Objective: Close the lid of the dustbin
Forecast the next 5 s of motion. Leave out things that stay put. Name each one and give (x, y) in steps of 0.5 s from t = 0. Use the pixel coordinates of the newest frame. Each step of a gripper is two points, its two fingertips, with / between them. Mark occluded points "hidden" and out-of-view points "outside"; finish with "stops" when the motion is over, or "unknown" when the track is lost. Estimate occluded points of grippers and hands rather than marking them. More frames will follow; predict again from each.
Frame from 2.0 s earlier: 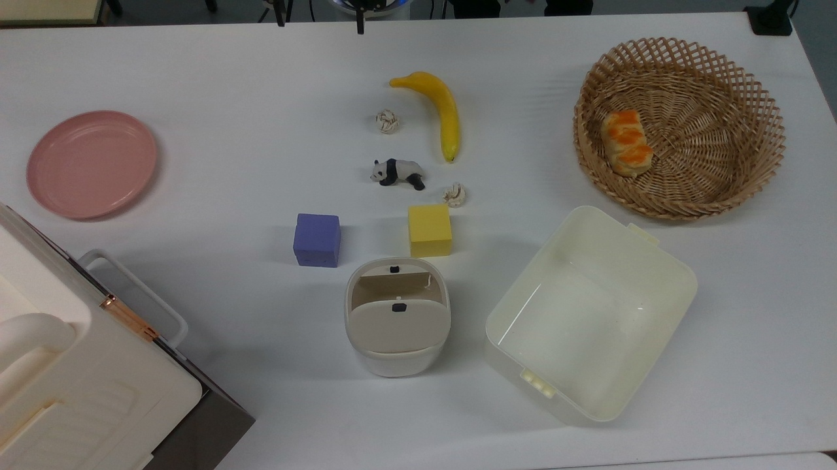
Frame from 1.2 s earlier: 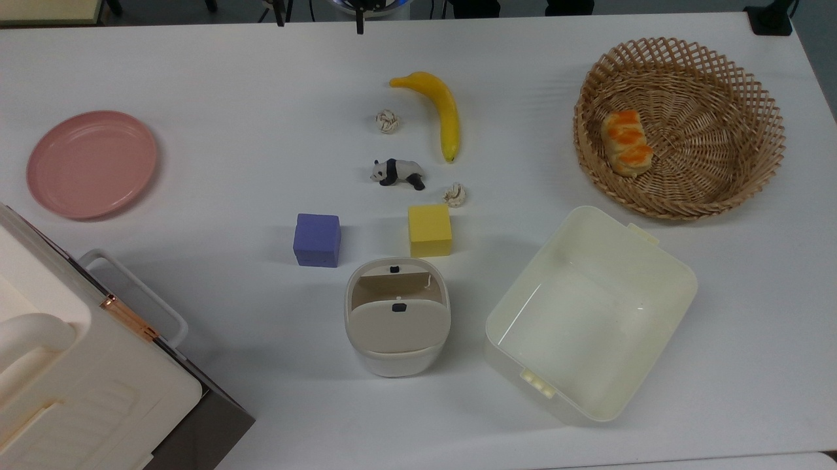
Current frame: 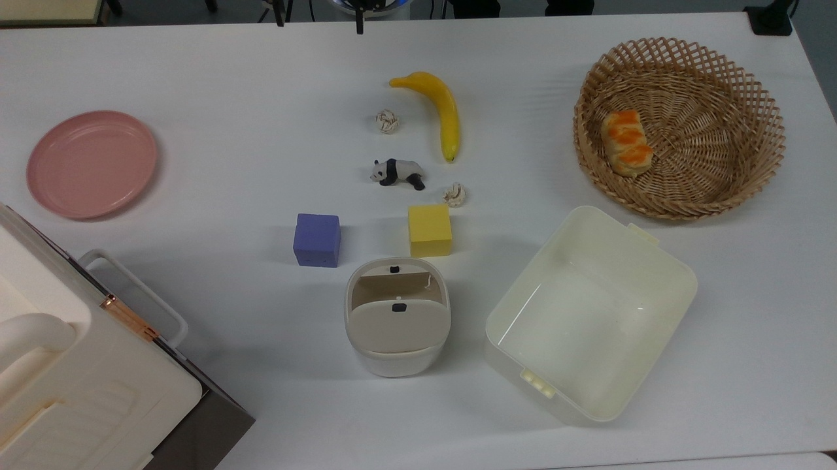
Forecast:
gripper: (289, 26)/(360, 32) (289, 26)/(360, 32) (289, 26)/(360, 32) (309, 35)/(342, 36) (324, 35)/(324, 35) (325, 50)/(326, 50) (326, 108)/(327, 108) (360, 205)/(360, 205) (389, 281)/(390, 281) (383, 326)/(384, 326) (385, 323)/(386, 323)

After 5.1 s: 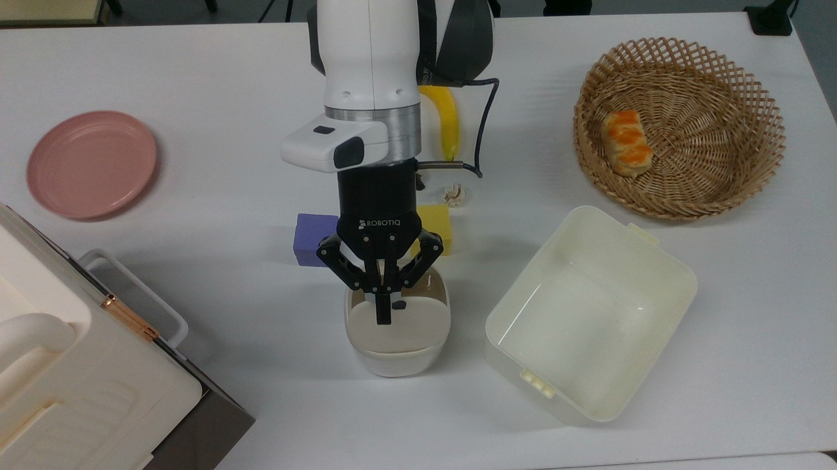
white dustbin lid: (399, 324) (398, 310) stops
gripper: (385, 322)/(386, 322) (387, 301)/(388, 301) (395, 290)/(395, 290) (399, 290)/(400, 290) (399, 291)/(400, 291) (395, 274)/(395, 274) (372, 183)/(373, 183) (357, 72)/(357, 72) (353, 11)/(355, 12) (333, 20)/(358, 21) (296, 12)/(368, 17)

